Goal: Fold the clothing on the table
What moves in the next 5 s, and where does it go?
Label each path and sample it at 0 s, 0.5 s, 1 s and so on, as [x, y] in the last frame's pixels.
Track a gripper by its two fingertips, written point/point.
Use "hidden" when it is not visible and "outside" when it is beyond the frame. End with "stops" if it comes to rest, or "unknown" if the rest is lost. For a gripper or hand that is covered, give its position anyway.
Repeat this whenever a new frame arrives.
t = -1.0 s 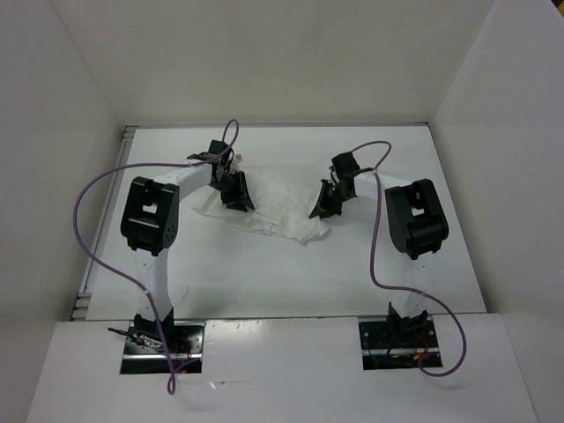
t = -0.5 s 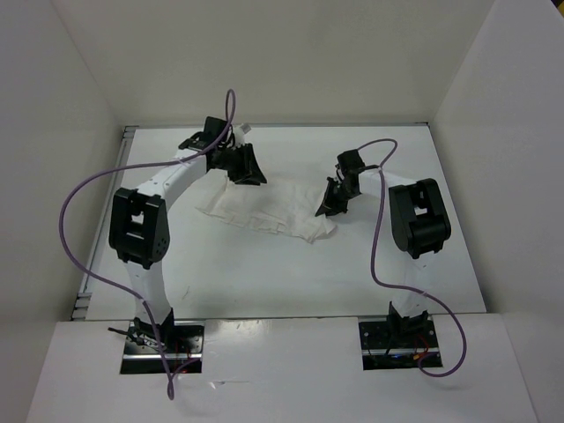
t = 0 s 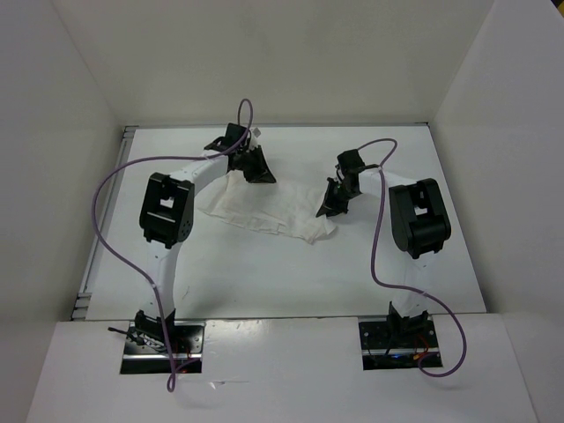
white pleated skirt: [267, 205] [270, 206] [273, 208] [276, 209] [277, 213] [280, 214] [282, 212] [289, 218] stops
robot's left gripper: [275, 181]/[275, 181] [284, 179]/[284, 179] [281, 183]/[281, 183] [292, 188]/[292, 188] [308, 197]/[308, 197] [290, 195]/[292, 195] [288, 200]/[291, 199] [302, 216]/[304, 215] [289, 206]/[294, 204] [228, 213]/[229, 212] [248, 227]/[248, 226]
robot's right gripper: [318, 216]/[318, 216] [318, 217]/[318, 217] [319, 211]/[319, 211] [314, 186]/[314, 186] [310, 172]/[310, 172] [314, 180]/[314, 180] [317, 184]/[317, 184] [316, 184]/[316, 184] [316, 184]/[316, 184] [319, 185]/[319, 185] [309, 187]/[309, 187]

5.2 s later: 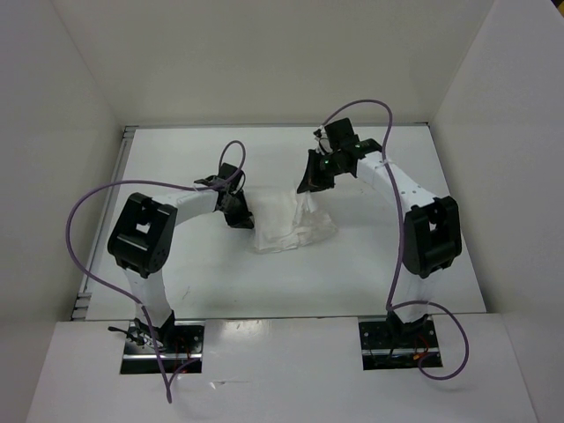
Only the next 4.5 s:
white pleated skirt: [287, 220] [286, 221] [285, 222] [283, 222] [282, 221] [281, 220] [278, 219] stops
robot's left gripper: [252, 226]/[252, 226] [255, 222]/[255, 221] [254, 222]/[255, 222] [254, 222]/[254, 222] [230, 205]/[232, 204] [263, 203]/[264, 203] [252, 238]/[252, 237] [249, 221]/[253, 220] [225, 218]/[233, 215] [219, 242]/[225, 238]
robot's right gripper: [298, 192]/[298, 192] [279, 199]/[279, 199] [268, 206]/[268, 206] [258, 213]/[264, 215] [262, 184]/[267, 186] [297, 173]/[297, 173] [309, 177]/[309, 177] [315, 207]/[316, 207] [338, 208]/[344, 210] [333, 218]/[353, 225]

